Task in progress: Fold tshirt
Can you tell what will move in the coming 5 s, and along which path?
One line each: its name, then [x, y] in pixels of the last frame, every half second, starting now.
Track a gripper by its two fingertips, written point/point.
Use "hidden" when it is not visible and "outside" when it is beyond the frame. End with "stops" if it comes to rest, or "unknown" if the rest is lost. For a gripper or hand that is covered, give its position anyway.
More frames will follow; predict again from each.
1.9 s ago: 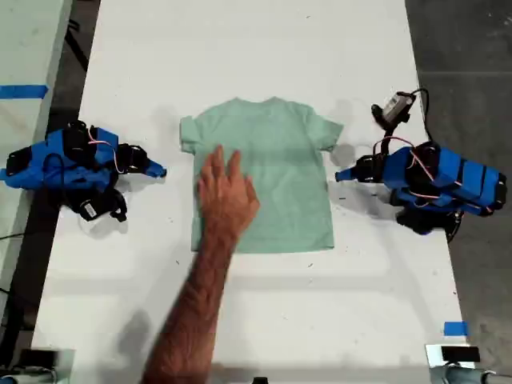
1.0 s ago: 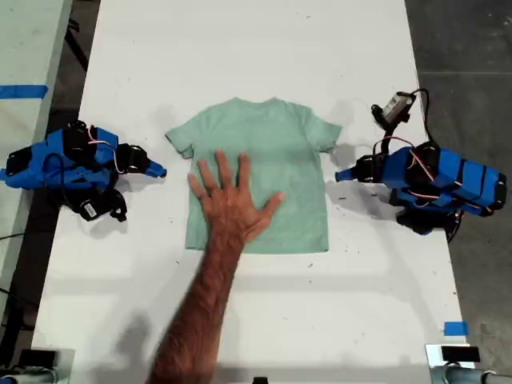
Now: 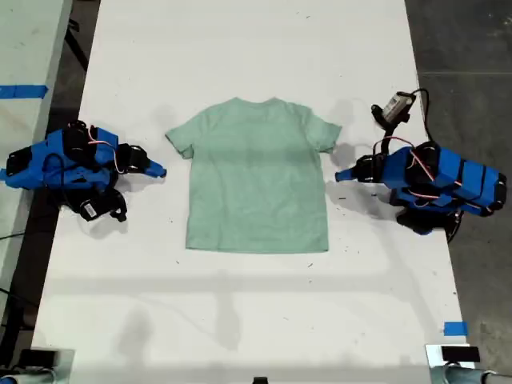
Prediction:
left gripper: [166, 171]/[164, 176] [164, 173]/[162, 177] [163, 174]/[160, 179] [161, 159]/[158, 163] [160, 140]/[156, 143] [159, 122]/[152, 126] [166, 125]/[150, 127] stops
right gripper: [335, 174]/[336, 180] [334, 178]/[336, 184] [333, 182]/[337, 187] [335, 158]/[339, 163] [338, 128]/[342, 131] [341, 102]/[346, 104] [318, 117]/[345, 118] [327, 131]/[334, 130] [334, 122]/[339, 121] [312, 127]/[318, 127] [271, 143]/[279, 143]

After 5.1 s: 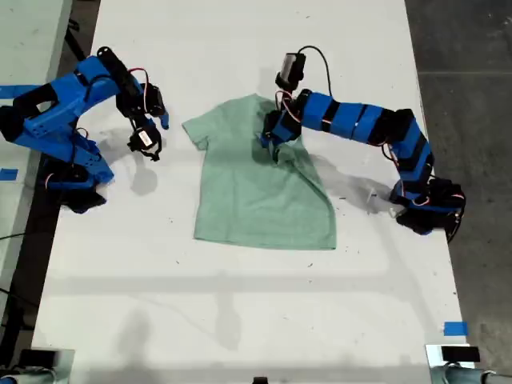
mint green t-shirt: [261, 175] [261, 175] [261, 175] [261, 175] [256, 173] [245, 171] [252, 174] stops
left gripper: [166, 128]/[152, 130] [181, 122]/[161, 126] [197, 120]/[175, 126] [209, 127]/[189, 131] [202, 132]/[192, 134] [183, 126]/[179, 129] [222, 119]/[217, 122] [254, 138]/[236, 139] [227, 140]/[202, 139] [207, 161]/[179, 158] [207, 175]/[180, 171]
right gripper: [263, 146]/[271, 146] [267, 132]/[287, 134] [281, 134]/[306, 135] [294, 136]/[319, 139] [299, 137]/[323, 141] [301, 141]/[325, 143] [305, 139]/[328, 143] [306, 141]/[329, 145] [306, 159]/[330, 159] [307, 185]/[332, 181] [314, 196]/[331, 192]

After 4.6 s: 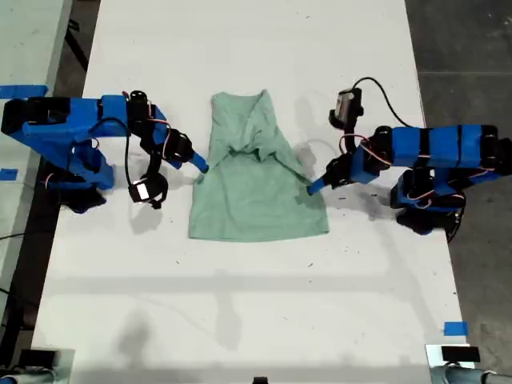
mint green t-shirt: [254, 175] [256, 176] [259, 176] [261, 176] [254, 173] [249, 172] [246, 172] [243, 173] [236, 174] [228, 176] [223, 176]
left gripper: [206, 171]/[178, 168] [207, 176]/[180, 172] [209, 180]/[182, 176] [209, 181]/[182, 177] [208, 181]/[182, 177] [205, 184]/[180, 179] [207, 187]/[182, 182] [213, 185]/[191, 181] [200, 187]/[186, 185] [187, 189]/[182, 188] [195, 186]/[187, 186]
right gripper: [308, 193]/[333, 187] [315, 197]/[331, 193] [322, 201]/[328, 199] [320, 201]/[324, 200] [286, 203]/[291, 201] [259, 207]/[274, 205] [251, 209]/[276, 205] [261, 201]/[287, 197] [263, 202]/[290, 198] [266, 203]/[292, 199] [268, 204]/[294, 200]

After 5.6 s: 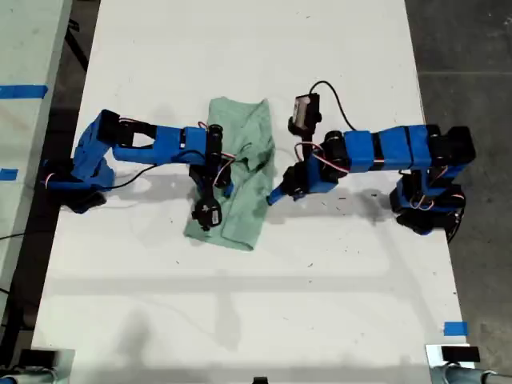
mint green t-shirt: [234, 175] [234, 175] [234, 175] [233, 175] [233, 174] [237, 178] [246, 190] [249, 176] [250, 161] stops
left gripper: [228, 196]/[210, 194] [218, 193]/[194, 187] [203, 206]/[177, 200] [206, 217]/[185, 212] [202, 220]/[192, 218] [209, 224]/[205, 224] [232, 230]/[228, 230] [230, 192]/[226, 193] [234, 143]/[216, 142] [221, 135]/[200, 135] [196, 149]/[183, 151]
right gripper: [269, 203]/[294, 200] [268, 206]/[294, 202] [254, 216]/[280, 212] [243, 230]/[265, 224] [247, 231]/[258, 228] [256, 236]/[260, 235] [271, 246]/[275, 245] [275, 200]/[280, 200] [278, 145]/[291, 148] [291, 139]/[306, 144] [311, 155]/[319, 160]

